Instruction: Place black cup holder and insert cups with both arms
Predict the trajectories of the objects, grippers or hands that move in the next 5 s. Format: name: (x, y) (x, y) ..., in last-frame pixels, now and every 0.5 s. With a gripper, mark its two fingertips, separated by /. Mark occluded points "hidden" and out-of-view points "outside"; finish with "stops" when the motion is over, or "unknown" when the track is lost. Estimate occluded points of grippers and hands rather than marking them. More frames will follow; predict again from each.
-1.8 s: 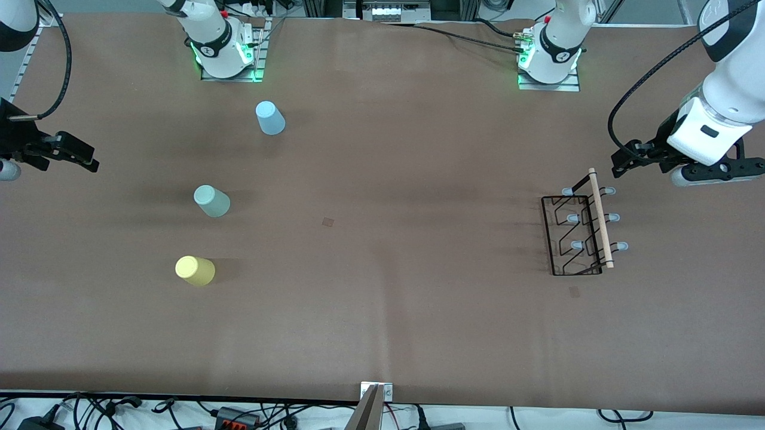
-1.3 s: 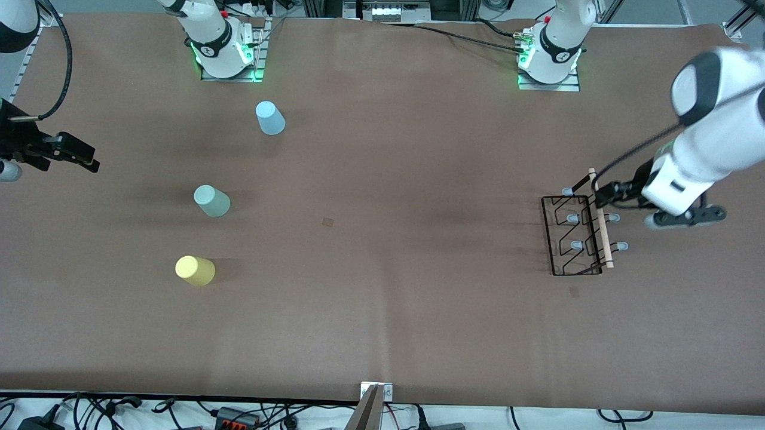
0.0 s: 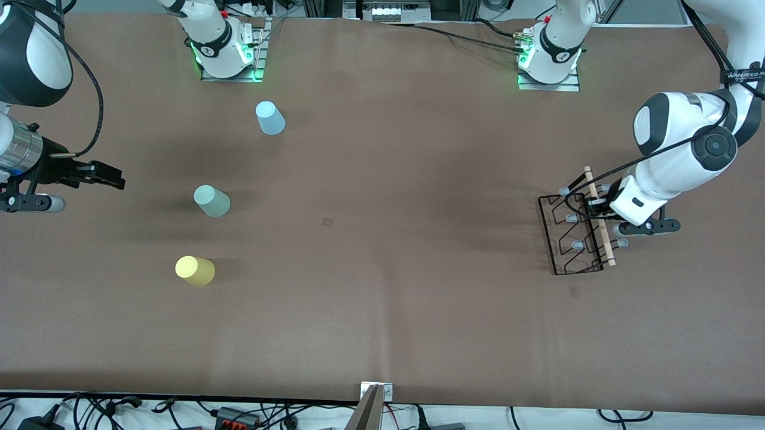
black wire cup holder with wooden handle: (580, 227) (524, 205) (424, 179) (407, 189) (397, 202) stops
pale green cup: (212, 201) (212, 201) (212, 201) (212, 201) (212, 201) (212, 201) (213, 202) (231, 208) (295, 191) (334, 176) (362, 165)
robot's left gripper: (592, 214)/(598, 214) (527, 192)/(534, 191) (418, 153)/(425, 153) (389, 165)/(395, 165) (392, 187)/(398, 187) (386, 186)/(399, 185) (409, 208)/(446, 200) (516, 201)/(560, 195) (561, 193)/(608, 193) (614, 194)/(660, 196) (625, 182)/(671, 181)
robot's right gripper: (80, 184)/(121, 185) (102, 196)/(141, 196) (135, 200)/(172, 198) (164, 198)/(198, 197) (189, 197)/(220, 194) (193, 197)/(223, 194) (198, 197)/(219, 195) (205, 205)/(228, 200) (278, 186)/(302, 180) (322, 163)/(346, 158) (340, 156)/(364, 151)

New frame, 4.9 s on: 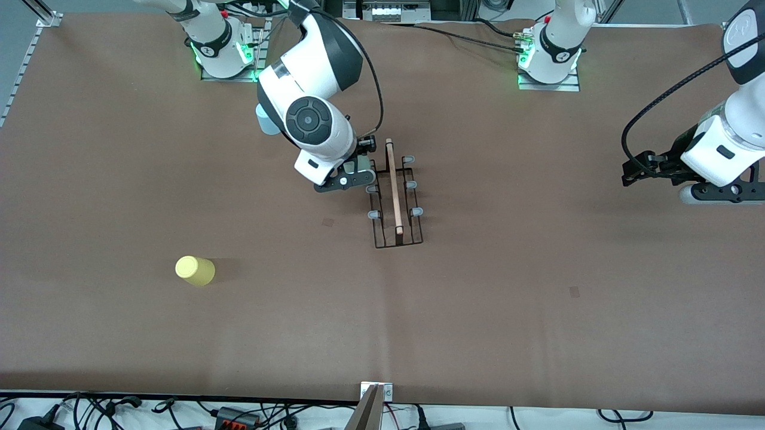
yellow cup: (195, 270) (195, 270) (195, 270) (195, 270) (195, 270) (195, 270) (195, 270) (195, 270) (209, 269) (230, 267) (252, 265)
robot's right gripper: (338, 157)/(362, 152) (351, 154)/(374, 149) (354, 154)/(377, 149) (353, 159)/(380, 153) (333, 171)/(369, 170) (227, 224)/(262, 232) (172, 259)/(205, 263) (170, 267)/(203, 267) (172, 266)/(203, 266) (177, 271)/(200, 269) (222, 264)/(248, 259)

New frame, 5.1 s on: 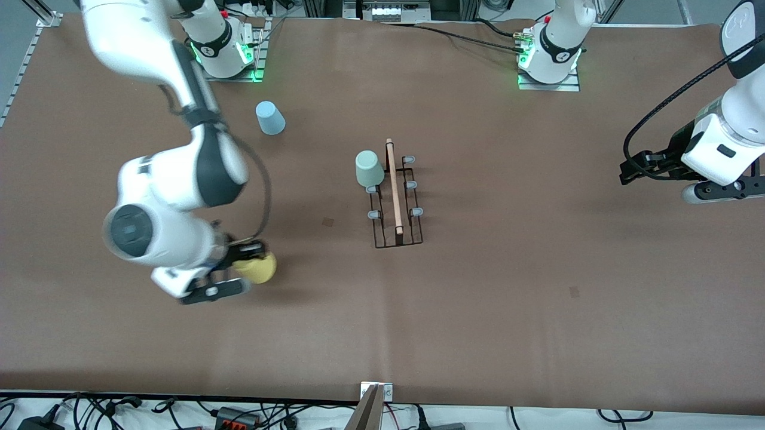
yellow cup: (255, 265) (304, 244) (354, 224) (373, 217) stops
robot's right gripper: (235, 261)/(260, 256) (315, 226)/(340, 221) (352, 207)/(377, 202) (357, 211)/(382, 207) (357, 211)/(382, 207) (356, 212)/(380, 208) (353, 213)/(386, 207) (343, 218)/(379, 214) (254, 241)/(293, 244) (181, 253)/(220, 260) (92, 244)/(131, 252)

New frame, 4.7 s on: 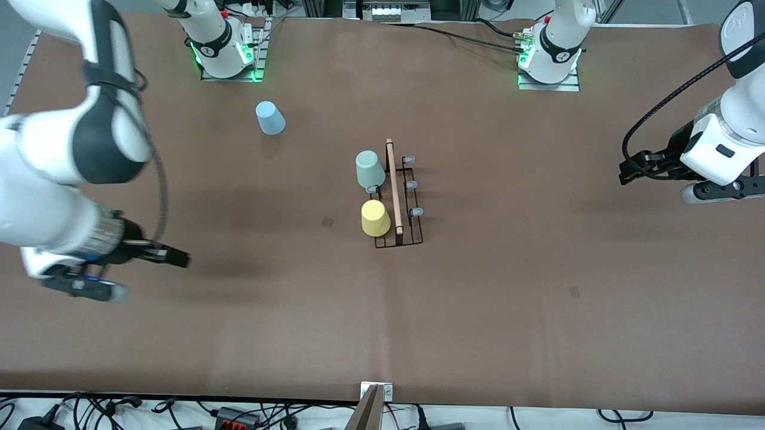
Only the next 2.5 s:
robot's right gripper: (144, 253)/(182, 262) (63, 231)/(104, 236) (45, 199)/(91, 202) (59, 186)/(103, 188) (58, 157)/(102, 159) (62, 157)/(106, 158)

